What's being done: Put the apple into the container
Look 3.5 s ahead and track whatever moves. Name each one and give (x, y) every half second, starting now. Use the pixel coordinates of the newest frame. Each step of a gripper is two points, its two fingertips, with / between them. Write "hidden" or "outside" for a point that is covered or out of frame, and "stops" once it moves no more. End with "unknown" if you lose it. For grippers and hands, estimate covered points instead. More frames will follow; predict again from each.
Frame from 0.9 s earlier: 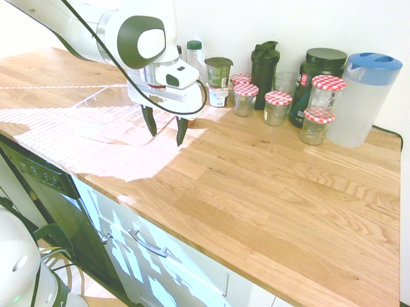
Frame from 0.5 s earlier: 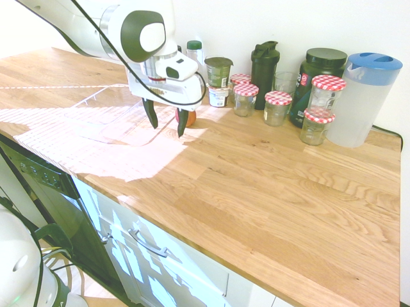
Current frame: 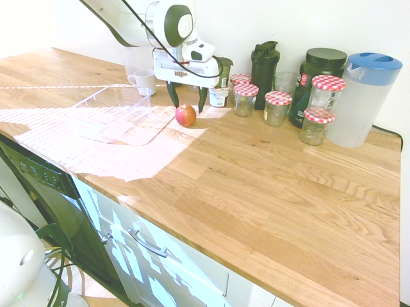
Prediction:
red apple: (186, 116) (186, 116) (171, 102) (155, 88) (139, 73) (115, 97) (115, 109) (118, 112)
robot gripper: (177, 108)/(200, 113) (176, 113)/(198, 118) (161, 103)/(183, 107) (145, 92)/(167, 95) (129, 81)/(151, 82) (106, 105)/(127, 106) (106, 116)/(127, 118) (113, 97)/(137, 99)

